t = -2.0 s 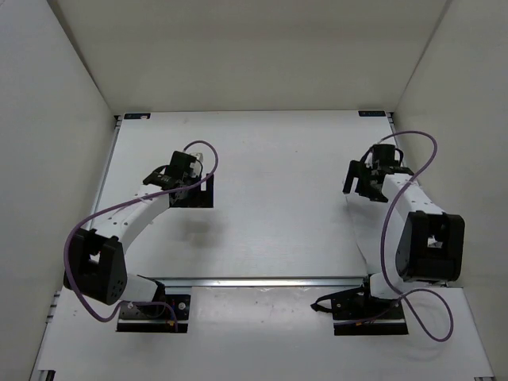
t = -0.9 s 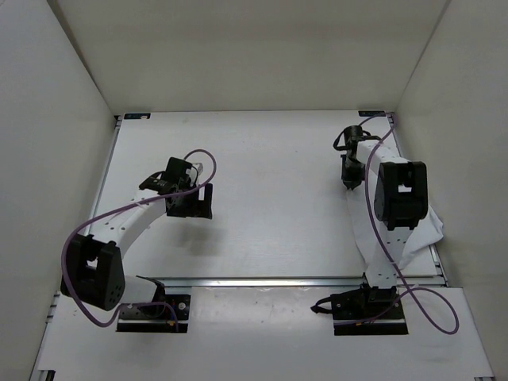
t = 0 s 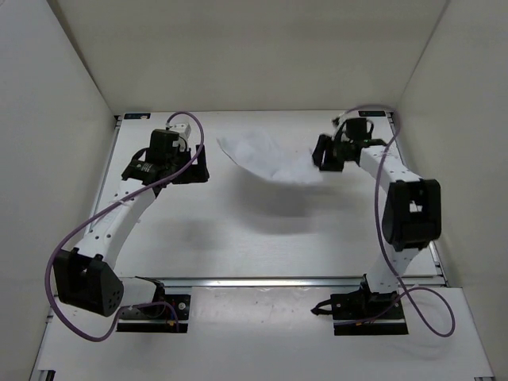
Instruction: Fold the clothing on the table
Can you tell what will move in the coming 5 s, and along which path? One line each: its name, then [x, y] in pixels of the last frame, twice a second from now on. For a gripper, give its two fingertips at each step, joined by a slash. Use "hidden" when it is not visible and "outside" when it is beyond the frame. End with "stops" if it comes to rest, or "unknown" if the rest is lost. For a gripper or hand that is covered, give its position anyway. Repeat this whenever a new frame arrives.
white cloth garment: [268, 161] [275, 187] [275, 188] [275, 194] [275, 200] [275, 204] [267, 202] [260, 200] [255, 198] [253, 202] [259, 209]
robot's left gripper: [182, 174]/[209, 173] [192, 182]/[219, 182] [229, 182]/[247, 181] [241, 177]/[259, 176] [235, 178]/[252, 176] [243, 193]/[256, 193] [223, 189]/[236, 189] [191, 194]/[202, 192] [199, 193]/[204, 192] [217, 175]/[220, 175] [210, 173]/[230, 174]
robot's right gripper: [307, 166]/[317, 169] [323, 166]/[337, 170] [299, 198]/[299, 198] [284, 229]/[284, 229] [256, 222]/[258, 222] [299, 193]/[300, 193] [303, 217]/[303, 217] [301, 214]/[301, 214] [295, 215]/[295, 215] [272, 235]/[272, 235] [281, 202]/[293, 202]

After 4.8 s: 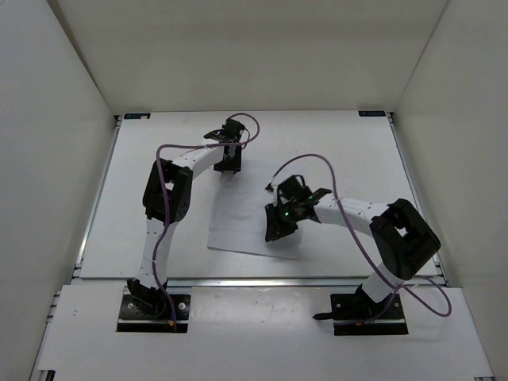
white cloth garment: [259, 209] [259, 209] [259, 209] [259, 209] [259, 207] [260, 202] [265, 109] [260, 185] [257, 204] stops
robot's left gripper: [221, 172]/[233, 172] [206, 160]/[227, 159] [217, 166]/[233, 165] [218, 170]/[233, 168] [220, 166]/[229, 165] [225, 162]/[225, 162] [222, 90]/[222, 90] [215, 201]/[215, 201] [209, 187]/[209, 187] [223, 177]/[224, 177] [211, 161]/[231, 161]
robot's right gripper: [268, 239]/[271, 238] [300, 168]/[315, 170] [295, 162]/[308, 163] [299, 170]/[309, 170] [302, 169]/[306, 169] [302, 162]/[302, 162] [328, 79]/[328, 79] [304, 209]/[304, 209] [297, 186]/[297, 186] [307, 188]/[308, 188] [305, 189]/[320, 190]

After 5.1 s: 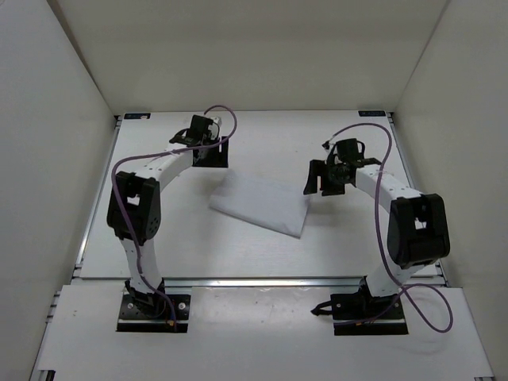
white cloth garment: [260, 203] [260, 203] [260, 203] [264, 200] [272, 196] [275, 197] [274, 196] [272, 196] [271, 198] stops
robot's left gripper: [208, 166]/[228, 166] [208, 190]/[226, 192] [211, 193]/[222, 194] [228, 198]/[233, 199] [253, 201]/[257, 201] [255, 200]/[259, 200] [250, 200]/[256, 199] [250, 203]/[256, 202] [249, 204]/[255, 203] [240, 199]/[248, 197] [243, 181]/[245, 181]
robot's right gripper: [305, 193]/[320, 194] [297, 216]/[307, 218] [298, 212]/[302, 213] [312, 195]/[312, 195] [282, 180]/[282, 180] [263, 190]/[263, 190] [270, 173]/[280, 173] [284, 189]/[284, 189] [273, 195]/[273, 195] [261, 208]/[261, 208] [282, 201]/[282, 201]

